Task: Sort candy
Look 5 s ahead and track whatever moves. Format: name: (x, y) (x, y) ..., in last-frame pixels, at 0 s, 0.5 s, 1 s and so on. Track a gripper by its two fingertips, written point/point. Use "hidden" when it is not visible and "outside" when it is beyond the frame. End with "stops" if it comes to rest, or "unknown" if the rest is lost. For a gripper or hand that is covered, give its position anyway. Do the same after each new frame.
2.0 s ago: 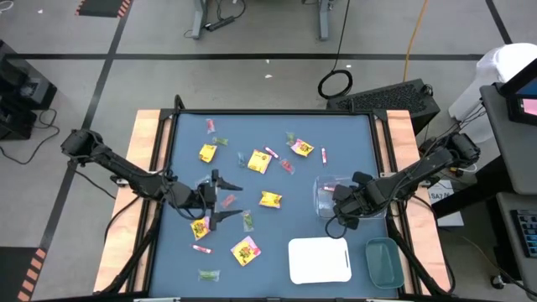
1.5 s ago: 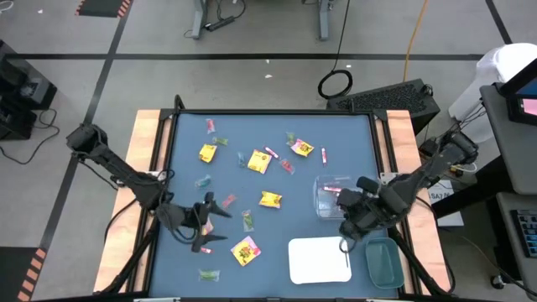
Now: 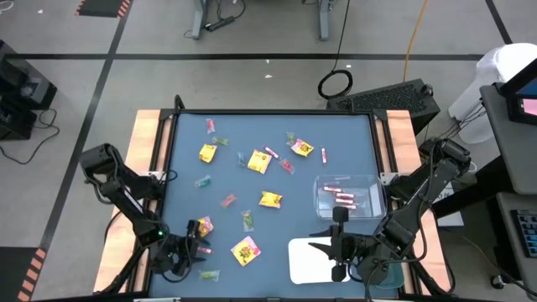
pink candy roll: (202, 249) (205, 245) (225, 246) (244, 244) (252, 233) (259, 228) (259, 226) (260, 227) (261, 229) (276, 225) (293, 218)
robot's left gripper: (209, 244)/(205, 258) (210, 243)/(210, 246) (224, 244)/(223, 248) (249, 246)/(249, 251) (261, 230)/(260, 236) (264, 230)/(264, 235) (265, 225)/(265, 230) (265, 226)/(265, 231) (261, 219)/(261, 234) (246, 214)/(249, 231) (250, 209)/(252, 224)
robot's right gripper: (309, 242)/(309, 236) (307, 241)/(307, 235) (295, 234)/(296, 228) (270, 235)/(271, 229) (248, 234)/(249, 228) (248, 231)/(248, 223) (247, 234)/(249, 220) (248, 228)/(248, 225) (249, 230)/(249, 226) (272, 224)/(272, 221) (293, 214)/(294, 211)

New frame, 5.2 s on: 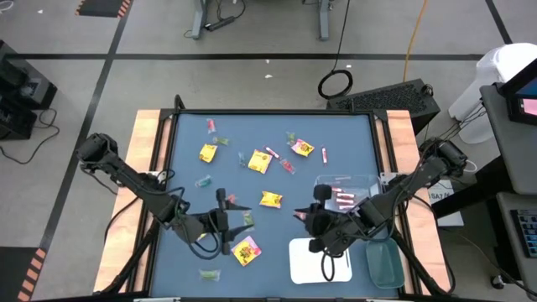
pink candy roll: (300, 216) (302, 215) (304, 213) (311, 207) (327, 200) (332, 197) (333, 198) (334, 199) (327, 197) stops
robot's left gripper: (252, 210)/(253, 226) (252, 212)/(253, 228) (252, 212)/(253, 228) (253, 211)/(254, 227) (255, 205)/(256, 221) (255, 206)/(256, 222) (255, 206)/(256, 222) (256, 206)/(257, 221) (260, 196)/(261, 210) (270, 177)/(269, 191) (257, 142)/(260, 154)
robot's right gripper: (295, 213)/(295, 211) (298, 212)/(297, 209) (297, 212)/(298, 209) (298, 212)/(299, 209) (329, 192)/(331, 189) (341, 191)/(342, 188) (340, 197)/(341, 195) (342, 200)/(343, 195) (342, 206)/(344, 199) (327, 216)/(329, 209) (318, 222)/(320, 214)

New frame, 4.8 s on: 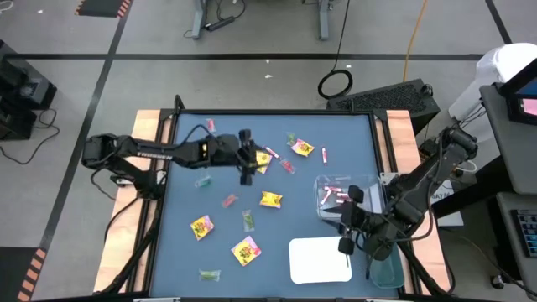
robot's left gripper: (266, 150)/(267, 163) (267, 141)/(268, 153) (264, 145)/(266, 156) (263, 141)/(266, 151) (262, 141)/(265, 151) (269, 151)/(270, 161) (269, 148)/(269, 156) (266, 145)/(264, 153) stops
robot's right gripper: (322, 220)/(323, 212) (313, 225)/(315, 217) (308, 228)/(309, 220) (306, 225)/(308, 216) (302, 216)/(305, 208) (303, 219)/(305, 211) (303, 222)/(305, 214) stops

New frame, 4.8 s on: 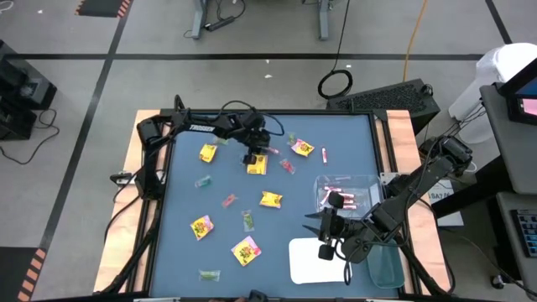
pink candy roll: (271, 150) (269, 152) (269, 152) (272, 151) (274, 162) (277, 176) (279, 189) (279, 193) (282, 194) (293, 196) (300, 193)
robot's left gripper: (266, 148)/(265, 152) (264, 151)/(263, 154) (265, 152)/(265, 153) (268, 151)/(268, 152) (272, 167)/(272, 168) (275, 184)/(274, 185) (275, 187)/(274, 188) (275, 188)/(274, 190) (272, 183)/(269, 194) (262, 191)/(260, 203) (258, 197)/(256, 210)
robot's right gripper: (303, 225)/(305, 217) (303, 225)/(305, 217) (303, 225)/(305, 217) (303, 225)/(305, 217) (294, 215)/(297, 206) (285, 198)/(292, 184) (279, 196)/(283, 186) (280, 191)/(280, 190) (284, 196)/(284, 194) (297, 210)/(298, 206) (298, 198)/(299, 195)

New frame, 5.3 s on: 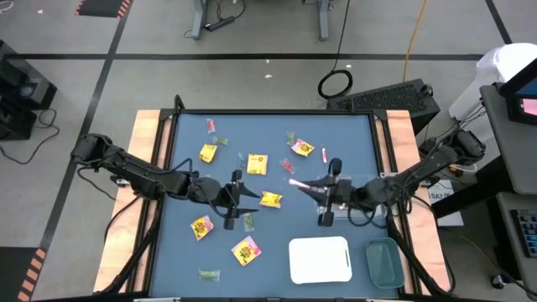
pink candy roll: (300, 185) (301, 190) (299, 210) (299, 211) (300, 190) (300, 179) (303, 185) (316, 190) (332, 194) (339, 198) (341, 201)
robot's right gripper: (300, 186)/(301, 183) (301, 193)/(302, 189) (300, 211)/(300, 207) (300, 212)/(300, 208) (300, 191)/(300, 187) (300, 179)/(302, 177) (302, 188)/(303, 185) (322, 198)/(322, 195) (336, 198)/(337, 196) (343, 202)/(344, 200) (347, 205)/(349, 201)

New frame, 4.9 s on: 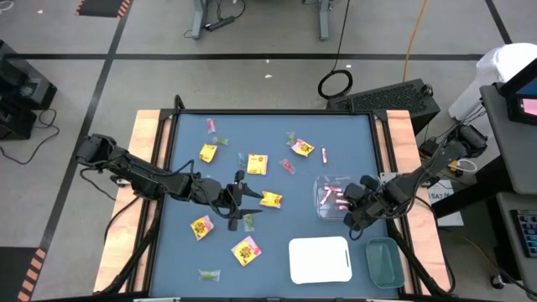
pink candy roll: (324, 155) (324, 155) (324, 155) (324, 155) (324, 155) (324, 155) hidden hidden (310, 164) (292, 187) (278, 205)
robot's right gripper: (345, 205)/(346, 202) (347, 203)/(351, 197) (335, 168)/(340, 164) (320, 153)/(329, 148) (319, 156)/(329, 150) (320, 159)/(329, 154) (320, 161)/(325, 157) (322, 161)/(323, 160) (311, 170)/(312, 169) (293, 190)/(293, 189) (274, 205)/(275, 203)

